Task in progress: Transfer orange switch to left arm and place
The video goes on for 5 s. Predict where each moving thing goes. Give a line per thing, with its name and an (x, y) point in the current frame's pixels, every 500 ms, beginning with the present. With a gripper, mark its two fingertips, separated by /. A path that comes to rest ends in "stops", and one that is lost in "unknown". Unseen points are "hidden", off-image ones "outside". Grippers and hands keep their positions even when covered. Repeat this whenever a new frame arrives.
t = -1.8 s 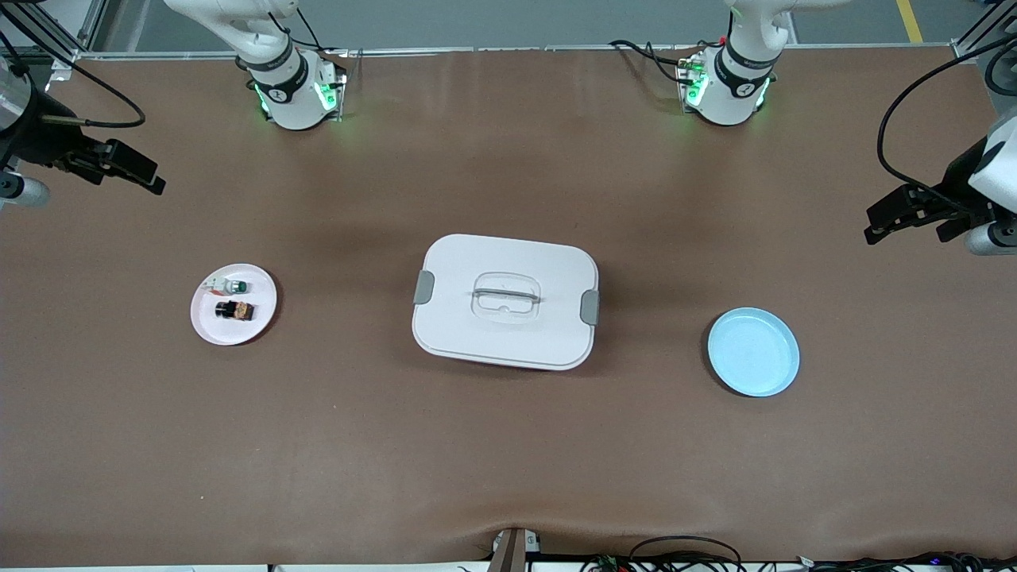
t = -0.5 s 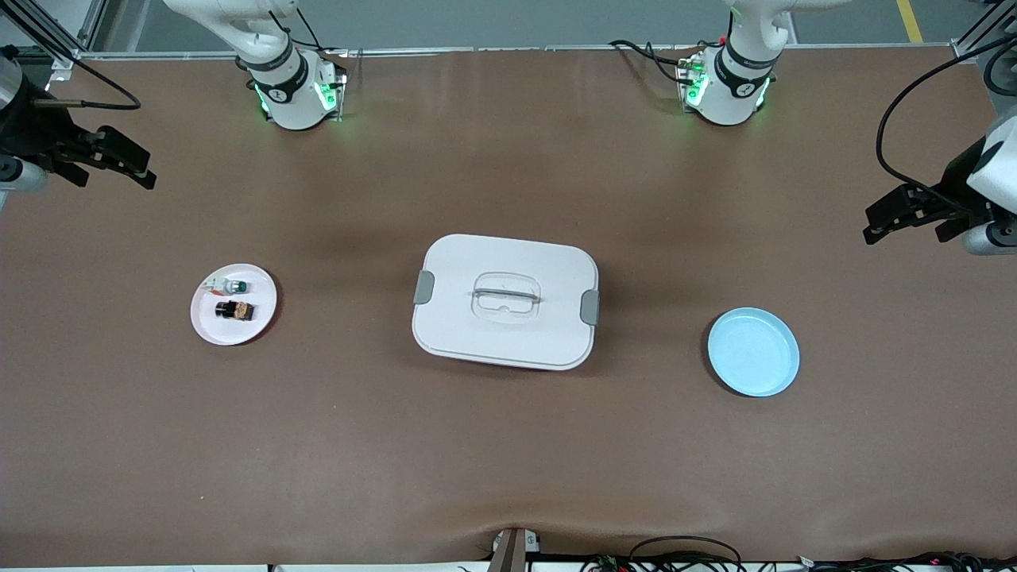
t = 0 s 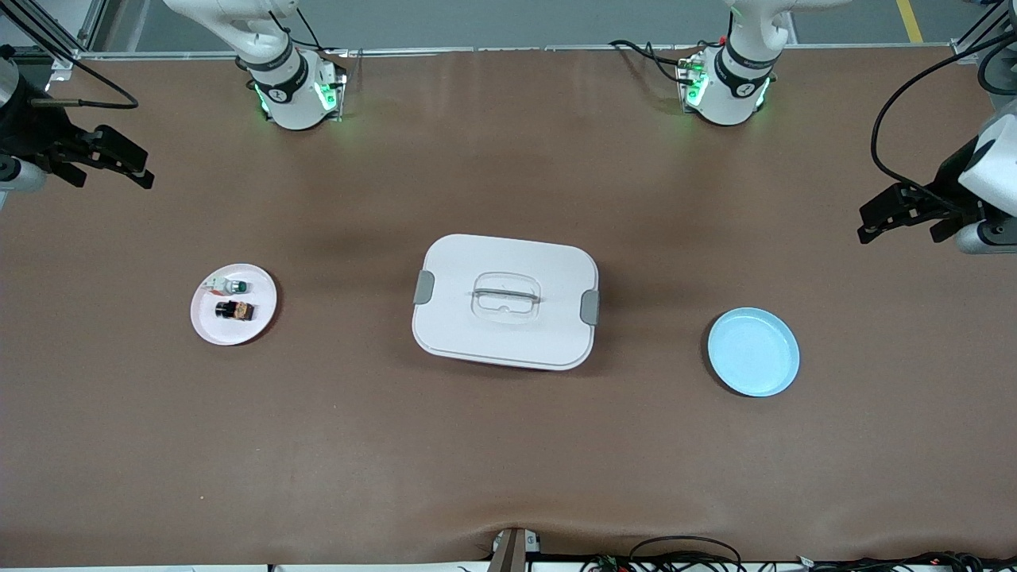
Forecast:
robot's right gripper: (87, 182)/(149, 183) (87, 182)/(149, 183) (86, 181)/(148, 183) (82, 179)/(143, 182) (82, 179)/(143, 181) (81, 180)/(144, 181) (106, 194)/(164, 195) (139, 238)/(190, 241) (143, 260)/(191, 264) (157, 278)/(203, 282) (166, 299)/(211, 303)

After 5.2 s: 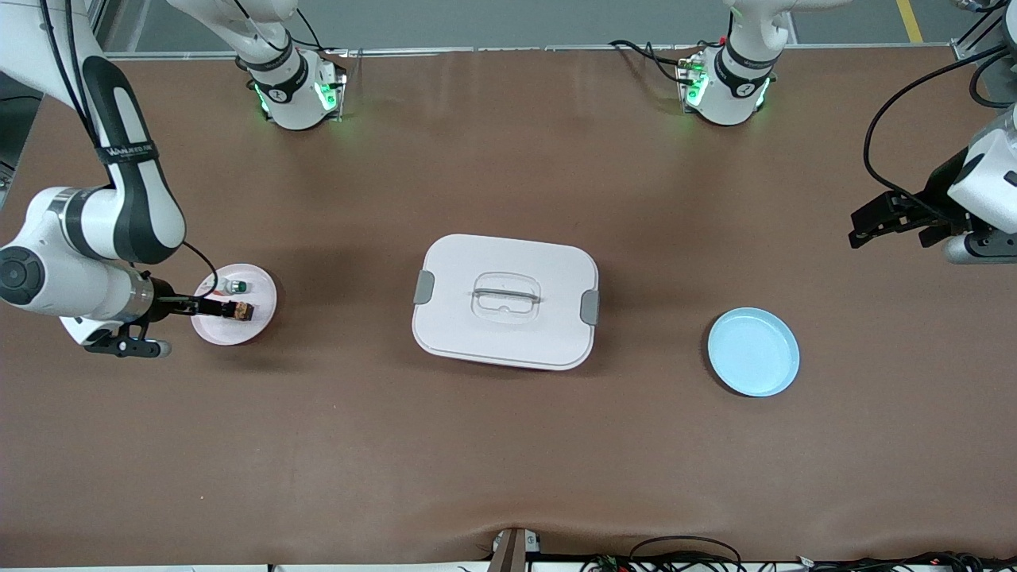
orange and black switch: (235, 310) (235, 310) (235, 310) (235, 310) (235, 310) (235, 310) (233, 309) (227, 307) (250, 302) (302, 296) (375, 292)
robot's left gripper: (854, 243)/(918, 242) (853, 243)/(917, 242) (853, 243)/(918, 242) (854, 243)/(918, 242) (854, 243)/(918, 242) (854, 243)/(918, 242) (854, 243)/(919, 242) (845, 242)/(906, 242) (815, 227)/(863, 237) (754, 236)/(787, 251) (628, 249)/(664, 271)
robot's right gripper: (172, 306)/(216, 310) (187, 307)/(229, 311) (199, 308)/(239, 311) (203, 311)/(243, 314) (209, 310)/(248, 313) (212, 309)/(250, 312) (219, 305)/(248, 307) (209, 298)/(238, 303) (231, 286)/(258, 296) (292, 279)/(317, 297) (363, 268)/(386, 293)

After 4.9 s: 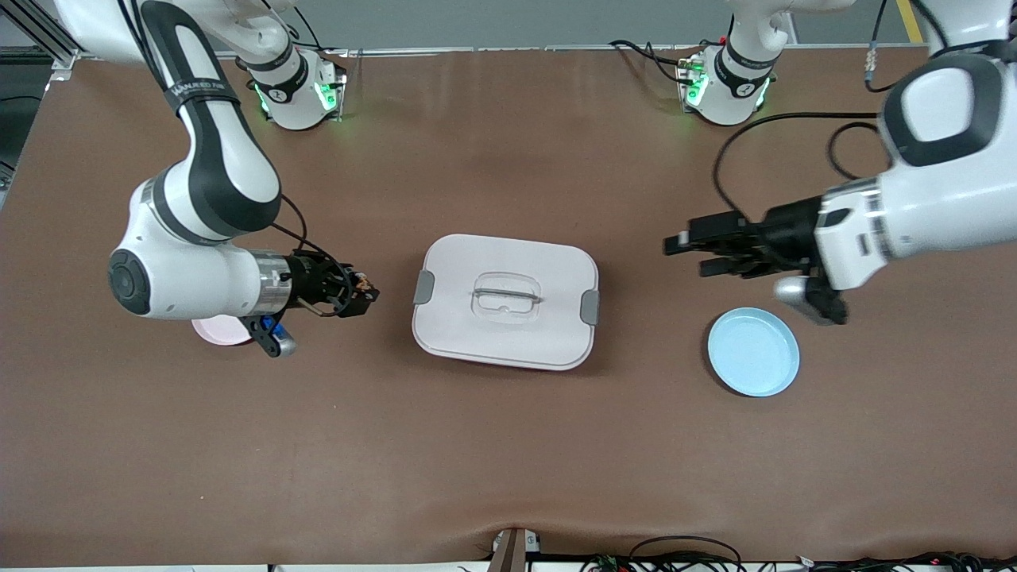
orange and black switch: (362, 292) (406, 292) (450, 292) (490, 291) (512, 288) (519, 287) (521, 286) (522, 286) (532, 287) (611, 279) (711, 251)
robot's left gripper: (666, 248)/(699, 268) (565, 255)/(604, 279) (528, 274)/(565, 293) (486, 272)/(524, 291) (490, 280)/(529, 298) (493, 285)/(519, 299) (499, 291)/(514, 299) (500, 292)/(515, 300) (516, 294)/(530, 301) (590, 287)/(604, 297) (716, 253)/(733, 264)
robot's right gripper: (351, 270)/(375, 293) (403, 267)/(423, 297) (455, 270)/(466, 307) (496, 269)/(501, 308) (517, 259)/(521, 300) (526, 257)/(529, 298) (528, 256)/(531, 297) (527, 250)/(530, 301) (523, 253)/(526, 307) (496, 267)/(509, 315) (439, 278)/(471, 310)

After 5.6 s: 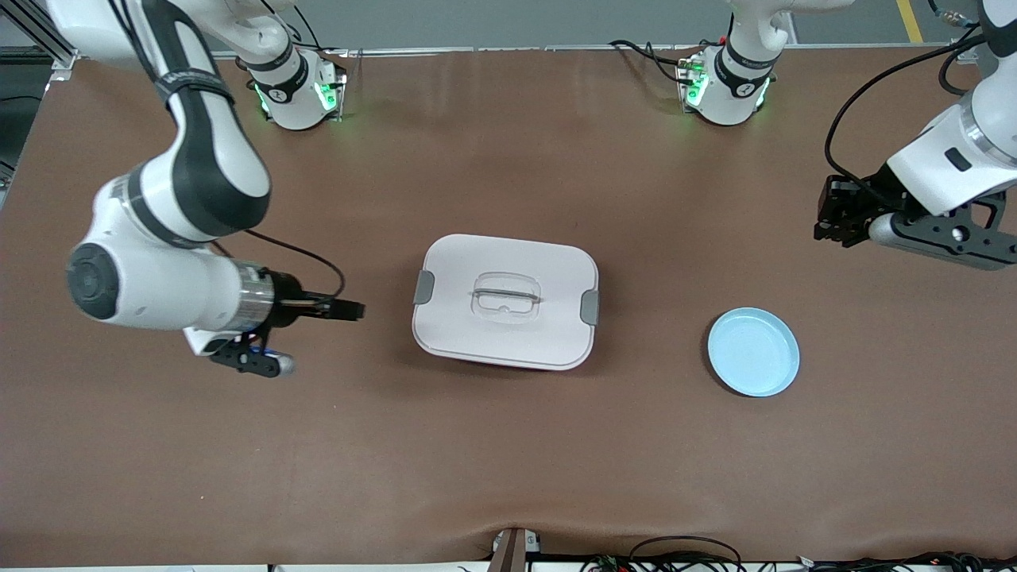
orange and black switch: (826, 214) (833, 202) (817, 222) (809, 273) (787, 289) (788, 300) (774, 318) (762, 332) (754, 339) stops
robot's left gripper: (816, 235)/(841, 242) (834, 239)/(855, 230) (830, 255)/(841, 236) (825, 296)/(829, 276) (799, 309)/(801, 291) (800, 316)/(801, 299) (784, 335)/(784, 319) (770, 347)/(770, 332) (761, 355)/(762, 339) stops
robot's right gripper: (319, 301)/(363, 310) (224, 318)/(272, 314) (169, 318)/(220, 311) (151, 296)/(205, 288) (146, 277)/(203, 267) (162, 274)/(219, 263) (143, 267)/(200, 258) (123, 257)/(182, 248) (126, 256)/(186, 246) (113, 249)/(174, 245) (103, 233)/(164, 231)

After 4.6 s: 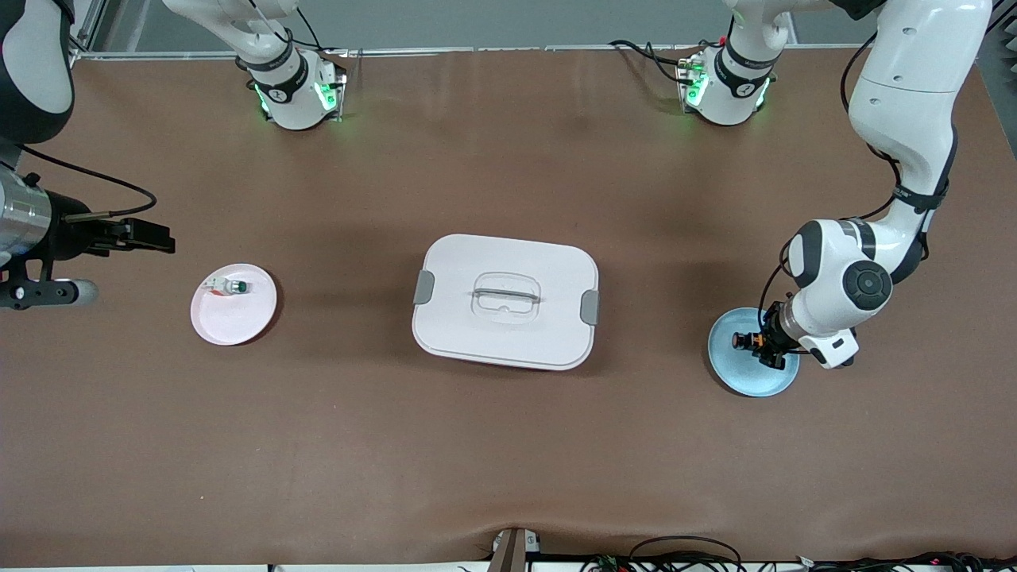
robot's left gripper: (757, 355)/(758, 340) (758, 355)/(759, 341) (762, 369)/(765, 334) (764, 365)/(784, 330) (754, 351)/(794, 338) (752, 344)/(797, 346) (753, 346)/(798, 348) (778, 343)/(826, 344) (812, 312)/(867, 312) (824, 286)/(882, 286) (861, 248)/(925, 246)
robot's right gripper: (111, 249)/(171, 246) (101, 229)/(161, 229) (109, 228)/(169, 229) (114, 224)/(174, 223) (114, 219)/(175, 220) (113, 218)/(174, 220) (118, 213)/(178, 215) (123, 216)/(182, 219) (118, 215)/(176, 218) (113, 214)/(172, 218) (109, 207)/(168, 211)

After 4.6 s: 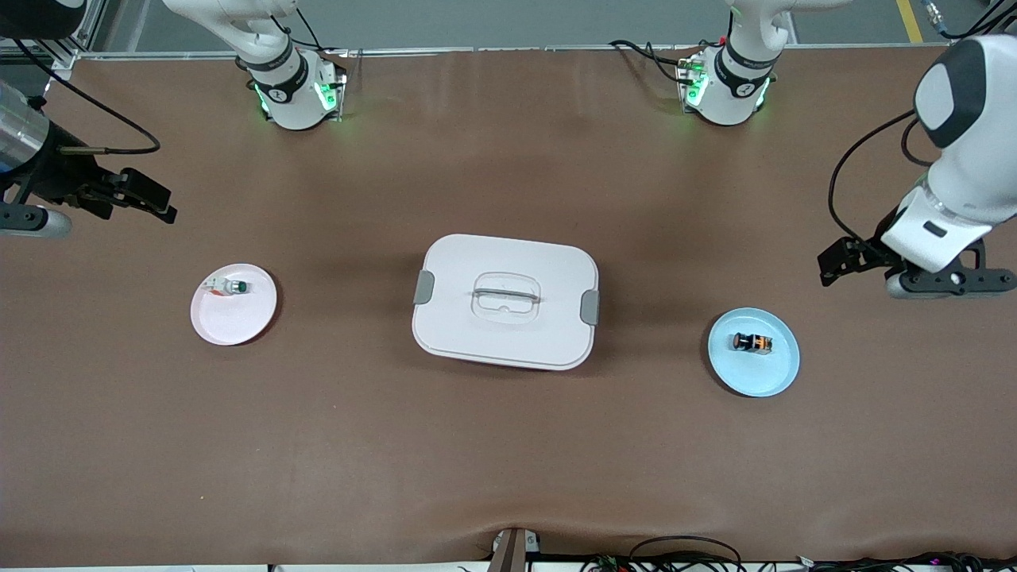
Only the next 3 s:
robot's left gripper: (826, 281)/(885, 280) (869, 242)/(934, 239) (879, 229)/(946, 227) (866, 241)/(930, 238) (862, 230)/(926, 228) (846, 218)/(911, 217) (848, 218)/(913, 217)

